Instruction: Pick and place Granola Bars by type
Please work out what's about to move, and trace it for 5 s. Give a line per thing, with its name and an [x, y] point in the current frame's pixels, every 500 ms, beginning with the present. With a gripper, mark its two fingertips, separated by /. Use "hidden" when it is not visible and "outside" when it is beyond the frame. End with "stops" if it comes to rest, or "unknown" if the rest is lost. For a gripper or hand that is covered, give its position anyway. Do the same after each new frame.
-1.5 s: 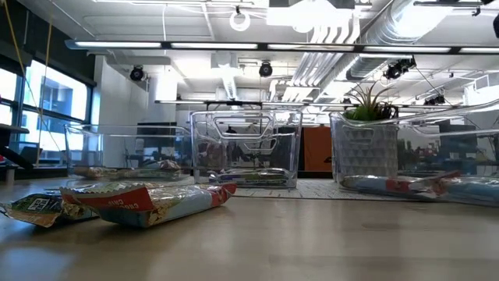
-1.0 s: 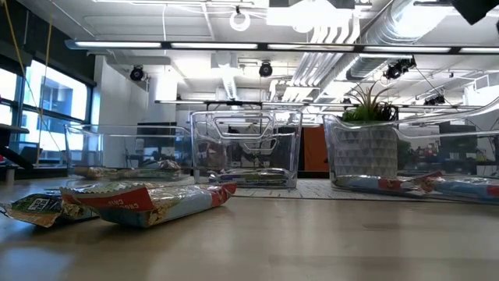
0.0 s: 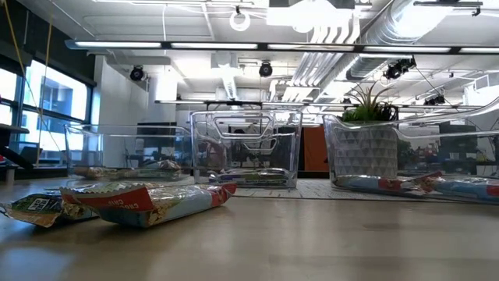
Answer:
blue and gold granola bar: hidden hidden hidden hidden hidden hidden hidden [433, 39] [212, 33] [171, 45] [168, 76]
robot's right gripper: outside outside outside outside outside outside outside outside [225, 45]/[233, 53] [169, 54]/[176, 60] [163, 107]/[171, 111]

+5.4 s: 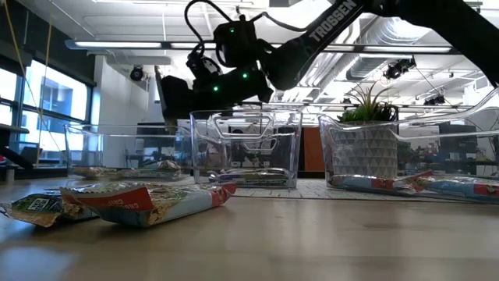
blue and gold granola bar: [165, 100] [170, 95] [158, 87] [162, 89] [147, 162] [142, 163] [138, 164] stops
robot's left gripper: outside outside outside outside outside outside outside [168, 14]/[166, 6] [178, 20]/[176, 12] stops
robot's right gripper: [166, 113]/[173, 114] [171, 109]/[179, 109] [160, 103]/[167, 103] [160, 102]/[166, 104] [156, 92]/[167, 96] outside/[162, 5] outside outside outside stops

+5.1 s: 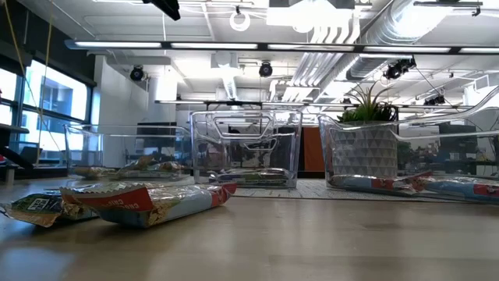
blue and gold granola bar: [61, 207] [61, 207] [61, 207] [61, 207] [61, 207] [62, 206] [70, 194] stops
robot's left gripper: [178, 19]/[177, 11] [178, 19]/[176, 9] [145, 34]/[143, 24] [90, 73]/[73, 50] [119, 144]/[114, 132] [135, 191]/[139, 184] [106, 181]/[106, 184] [131, 163]/[132, 166] [148, 160]/[148, 161] [118, 170]/[118, 173] [108, 174]/[108, 176]
robot's right gripper: outside outside [323, 160]/[323, 160] [276, 24]/[276, 24] [260, 34]/[260, 34] [264, 33]/[264, 33] [264, 33]/[264, 33] [263, 34]/[263, 34] [263, 34]/[263, 34] [264, 33]/[264, 33] [269, 38]/[269, 38]

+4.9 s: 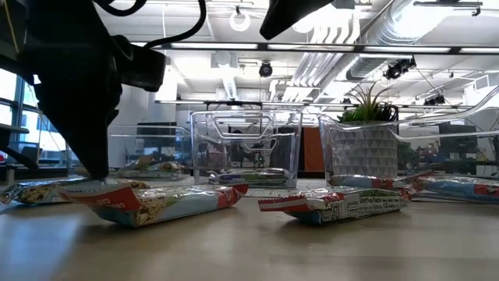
blue and gold granola bar: [72, 191] [72, 191] [73, 190] [74, 189] [75, 188] [76, 187] [85, 155] [105, 128] [127, 105] [124, 137] [123, 149]
robot's left gripper: [104, 175]/[103, 177] [107, 174]/[107, 176] [115, 173]/[117, 172] [105, 175]/[109, 174] [97, 204]/[101, 209] [103, 202]/[106, 206] [106, 176]/[107, 178] [122, 97]/[126, 99] [128, 103]/[134, 105] [122, 142]/[129, 144] [124, 144]/[131, 147]
robot's right gripper: [265, 34]/[265, 34] [260, 30]/[260, 30] [240, 14]/[240, 14] [239, 16]/[239, 16] [235, 10]/[235, 10] [228, 3]/[228, 3] outside [209, 2]/[209, 2] [197, 10]/[197, 10] stops

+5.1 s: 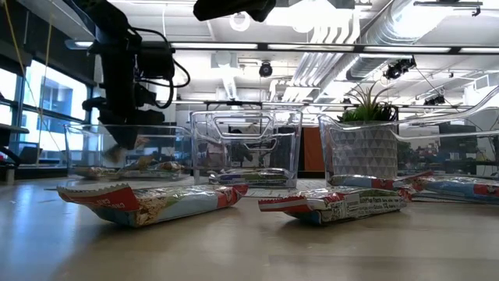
blue and gold granola bar: [123, 150] [119, 157] [115, 164] stops
red granola bar with nutrition label: [337, 205] [337, 205] [337, 205] [337, 205] [337, 205] [337, 205] [337, 204] [338, 203] [355, 177] [369, 106] [280, 186]
robot's left gripper: [124, 144]/[131, 147] [123, 149]/[131, 151] [162, 106]/[169, 103] [166, 70]/[169, 63] [163, 72]/[165, 65] [164, 75]/[167, 68] [163, 77]/[166, 70] [160, 77]/[162, 70] [159, 77]/[162, 70] [163, 74]/[166, 66] [163, 75]/[166, 67]
robot's right gripper: [196, 13]/[196, 13] [191, 15]/[191, 15] [188, 10]/[188, 10] [180, 1]/[180, 1] [247, 42]/[247, 42] [282, 64]/[274, 69] [363, 157]/[315, 156] [380, 248]/[337, 229] [400, 199]/[387, 197] [401, 51]/[395, 52] [355, 54]/[350, 58]

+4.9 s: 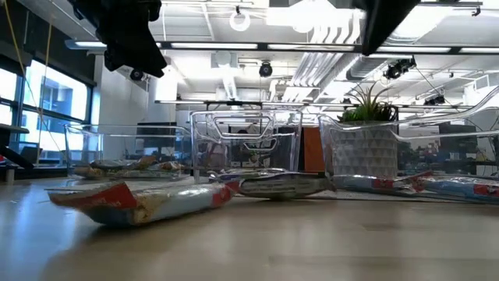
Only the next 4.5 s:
red granola bar with nutrition label: [281, 186] [280, 186] [279, 187] [279, 187] [280, 187] [279, 187] [276, 186] [279, 180] [315, 167] [371, 187]
clear plastic bin: [246, 149] [246, 149] [245, 149] [240, 149] [237, 149] stops
robot's right gripper: [373, 53]/[369, 54] [302, 96]/[289, 103] [307, 132]/[294, 134] [293, 180]/[279, 174] [303, 146]/[290, 142] [314, 182]/[299, 171] [307, 193]/[294, 181] [309, 189]/[305, 187] [343, 126]/[342, 126] [374, 61]/[374, 61]

